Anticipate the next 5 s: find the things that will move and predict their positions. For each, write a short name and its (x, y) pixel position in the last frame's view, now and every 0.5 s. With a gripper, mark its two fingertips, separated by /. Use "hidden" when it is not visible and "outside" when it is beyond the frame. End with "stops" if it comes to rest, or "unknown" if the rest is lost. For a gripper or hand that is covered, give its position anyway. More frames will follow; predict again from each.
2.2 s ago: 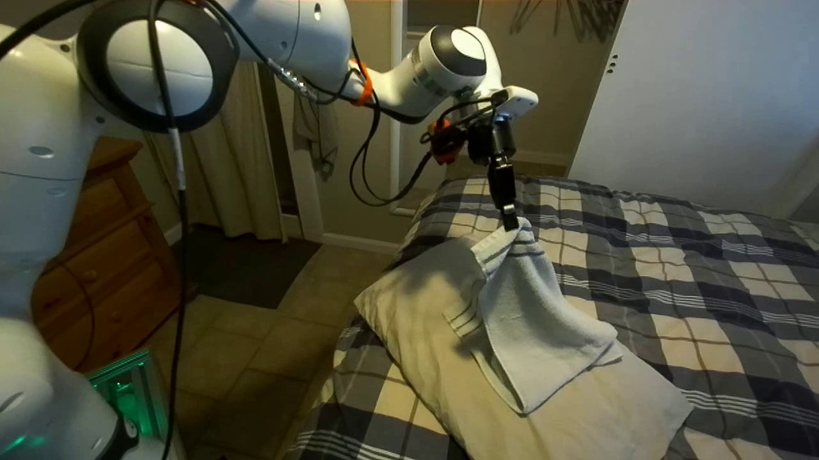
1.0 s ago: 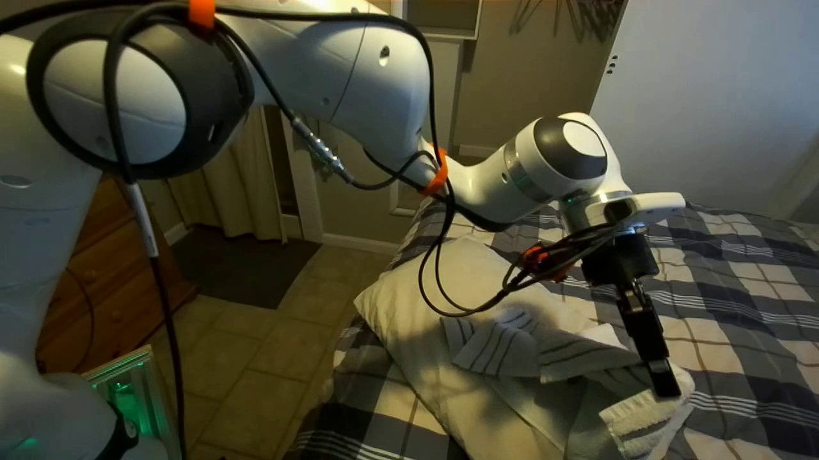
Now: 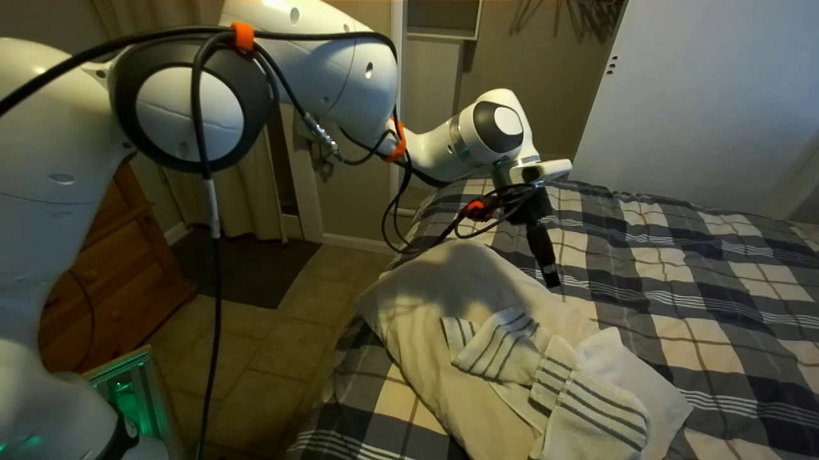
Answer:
white striped towel: (555, 381) (555, 381) (555, 381) (555, 381) (555, 381) (554, 376) (551, 366) (549, 356) stops
gripper: (557, 285)/(553, 278) (552, 301)/(539, 281) (520, 318)/(505, 296) (517, 326)/(505, 310) (513, 319)/(509, 314) (505, 305)/(504, 304) (495, 270)/(495, 269) (494, 248)/(493, 248) (488, 234)/(487, 233) (485, 235)/(479, 228) (470, 238)/(457, 228)

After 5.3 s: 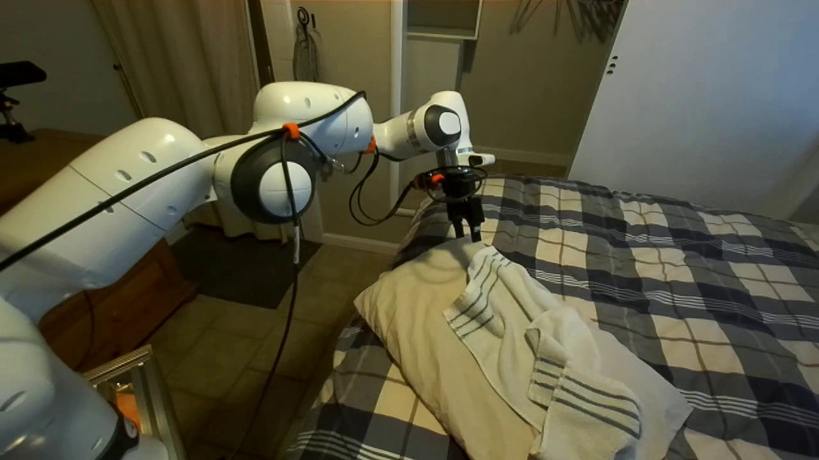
white striped towel: (545, 355) (545, 355) (545, 355) (545, 355) (545, 355) (545, 355) (545, 355) (537, 352) (525, 349) (514, 345) (510, 344)
gripper: (477, 241)/(462, 238) (476, 266)/(460, 266) (468, 281)/(450, 284) (468, 295)/(449, 299) (471, 294)/(456, 295) (469, 305)/(462, 304) (461, 304)/(461, 304) (443, 291)/(442, 291) (425, 283)/(425, 283) (414, 286)/(413, 286) (411, 280)/(411, 279)

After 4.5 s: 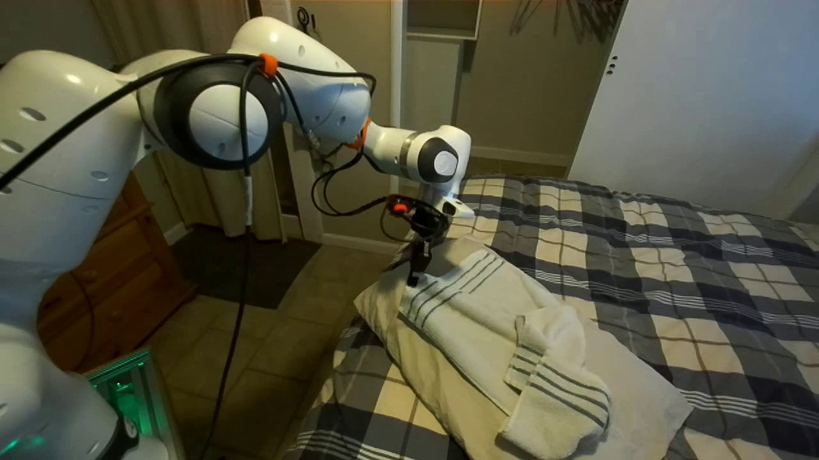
gripper: (413, 286)/(413, 285) (411, 280)/(411, 279) (429, 275)/(427, 269) (472, 274)/(463, 273) (500, 302)/(485, 299) (504, 299)/(486, 295) (511, 312)/(485, 305) (526, 328)/(494, 320) (529, 335)/(508, 329) (525, 328)/(512, 325) (527, 324)/(495, 319)

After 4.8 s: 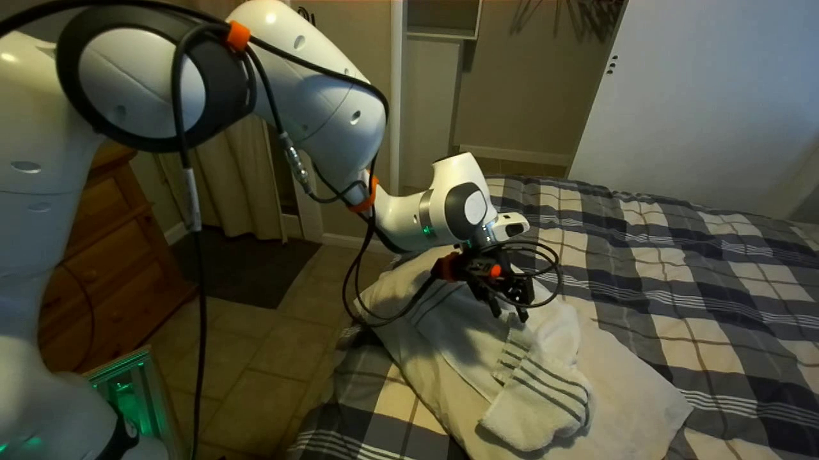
white striped towel: (505, 342) (505, 342) (506, 343) (508, 345) (514, 353) (526, 361) (534, 367) stops
gripper: (525, 319)/(500, 315) (527, 337)/(500, 332) (523, 344)/(516, 342) (537, 353)/(535, 353) (595, 359)/(593, 359) (669, 391)/(667, 391) (716, 420)/(697, 412) (684, 390)/(655, 377) (635, 439)/(613, 410) outside/(596, 429) outside/(594, 419)

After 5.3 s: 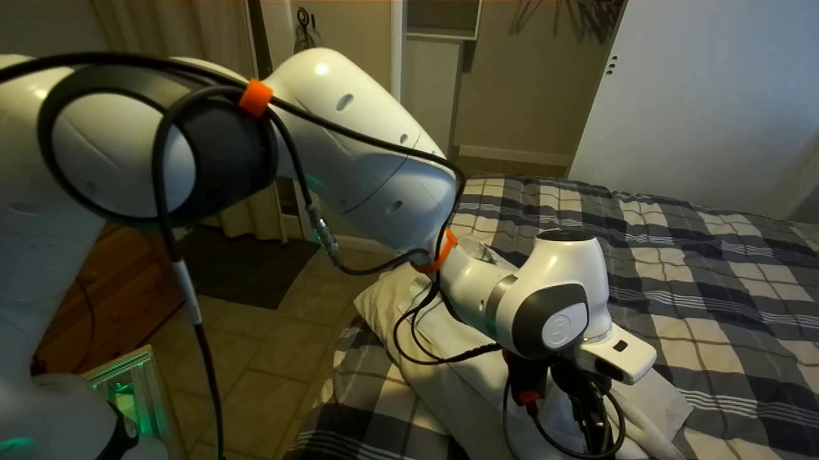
gripper: outside/(583, 421) outside/(581, 437) outside outside outside outside (544, 349)/(538, 331) (505, 316)/(491, 302) (505, 289)/(486, 275) (498, 278)/(479, 261) (492, 272)/(474, 255)

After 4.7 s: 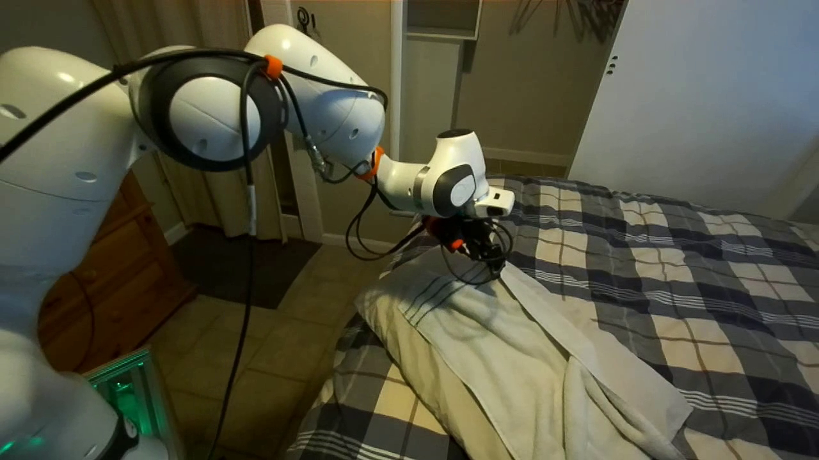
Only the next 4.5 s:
gripper: (496, 277)/(477, 259) (491, 271)/(473, 254) (488, 272)/(471, 256) (485, 270)/(473, 259) (483, 258)/(479, 255) (483, 245)/(482, 245) (479, 231)/(479, 231) (479, 227)/(478, 227) (473, 235)/(463, 229) (457, 242)/(439, 236)

